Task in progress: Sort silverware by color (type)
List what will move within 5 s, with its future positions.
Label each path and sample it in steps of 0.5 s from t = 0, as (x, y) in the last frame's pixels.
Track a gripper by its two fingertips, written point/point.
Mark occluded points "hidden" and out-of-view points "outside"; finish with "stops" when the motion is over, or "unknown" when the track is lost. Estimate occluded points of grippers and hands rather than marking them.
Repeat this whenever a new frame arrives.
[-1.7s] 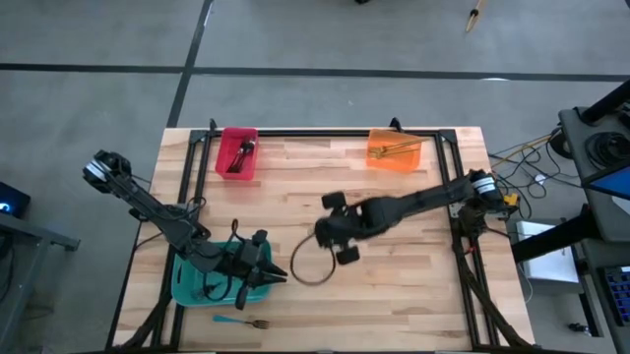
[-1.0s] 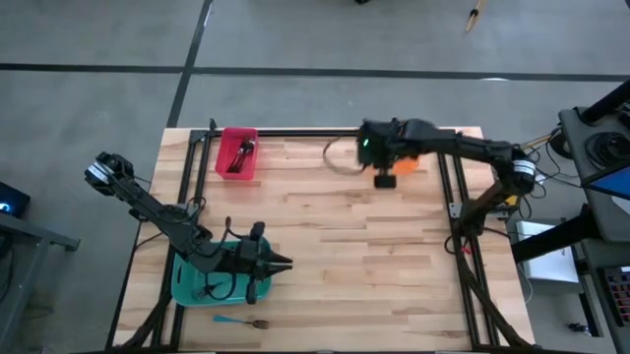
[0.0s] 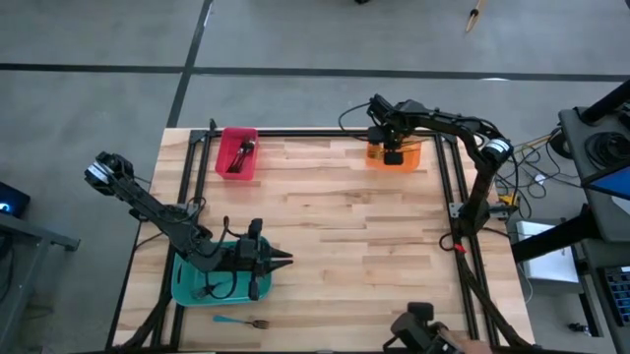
teal plastic bin: (222, 273) (222, 273) (222, 273) (222, 272) (221, 270) (220, 268) (220, 265) stops
robot's left gripper: (292, 258)/(292, 261) (292, 258)/(292, 261) (291, 268)/(290, 271) (275, 293)/(275, 296) (257, 326)/(256, 329) (243, 345)/(243, 348) (235, 339)/(235, 342) (227, 349)/(227, 352) (215, 336)/(215, 339) (238, 329)/(238, 332) (241, 325)/(240, 332)
robot's right gripper: (388, 145)/(388, 145) (385, 144)/(386, 140) (369, 137)/(370, 134) (347, 162)/(348, 159) (345, 181)/(345, 177) (345, 182)/(346, 178) (346, 184)/(346, 180) (349, 191)/(349, 188) (348, 196)/(348, 193) stops

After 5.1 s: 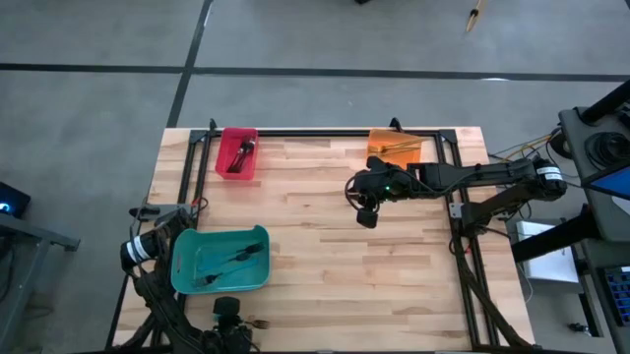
blue-handled fork: (241, 322) (241, 322) (241, 322) (240, 324) (240, 325) (244, 322) (246, 320) (254, 318) (280, 300) (294, 242) (274, 189)
robot's left gripper: (241, 323)/(241, 331) (240, 318)/(240, 326) (240, 320)/(239, 327) (239, 325)/(239, 328) (239, 328)/(239, 328) (244, 322)/(244, 322) (246, 324)/(246, 324) (249, 319)/(249, 319) (284, 307)/(284, 307) (299, 242)/(299, 242) (261, 175)/(261, 175)
robot's right gripper: (347, 197)/(347, 193) (346, 196)/(347, 193) (346, 196)/(347, 193) (346, 197)/(347, 194) (346, 205)/(346, 202) (345, 209)/(345, 206) (346, 227)/(346, 224) (332, 263)/(332, 260) (326, 268)/(327, 264) (342, 255)/(342, 252) (345, 241)/(346, 237)

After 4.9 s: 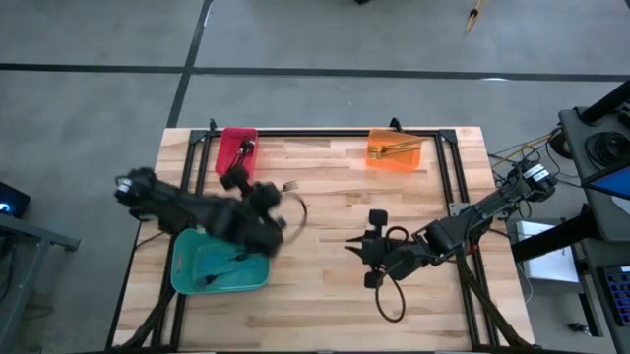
blue-handled fork: (273, 193) (279, 176) (284, 163) (284, 165) (284, 164) (284, 164) (283, 164) (284, 164) (285, 166) (288, 168) (282, 169)
robot's left gripper: (273, 184)/(273, 184) (242, 167)/(242, 167) (253, 187)/(253, 187) (271, 190)/(271, 190) (299, 163)/(299, 163) (289, 157)/(290, 158) (287, 150)/(292, 154) (288, 158)/(293, 163) (289, 163)/(292, 167) stops
robot's right gripper: (346, 246)/(346, 243) (342, 227)/(343, 223) (337, 210)/(338, 207) (337, 166)/(339, 163) (354, 164)/(355, 160) (356, 153)/(357, 149) (359, 138)/(360, 135) stops

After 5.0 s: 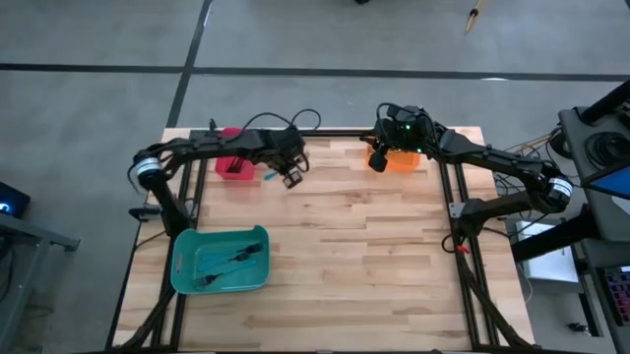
blue-handled fork: (282, 169) (254, 210) (230, 245) (228, 250) stops
robot's left gripper: (291, 164)/(291, 164) (250, 201)/(250, 201) (231, 242)/(231, 242) (232, 249)/(232, 249) (234, 250)/(234, 251) (237, 245)/(237, 248) (276, 236)/(276, 239) (255, 222)/(255, 224) (241, 207)/(241, 210) stops
robot's right gripper: (360, 138)/(361, 135) (360, 137)/(361, 134) (359, 134)/(360, 131) (358, 131)/(359, 128) (356, 124)/(357, 121) (354, 123)/(355, 120) (333, 153)/(333, 150) (346, 180)/(346, 177) (366, 184)/(365, 180) (384, 192)/(384, 189) (396, 195)/(397, 192)

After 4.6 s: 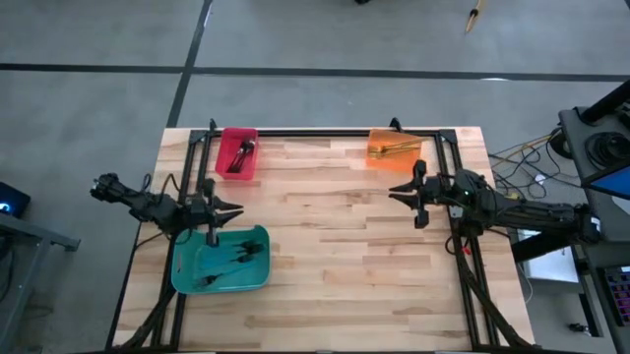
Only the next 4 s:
robot's left gripper: (243, 208)/(243, 210) (245, 204)/(245, 207) (241, 192)/(242, 194) stops

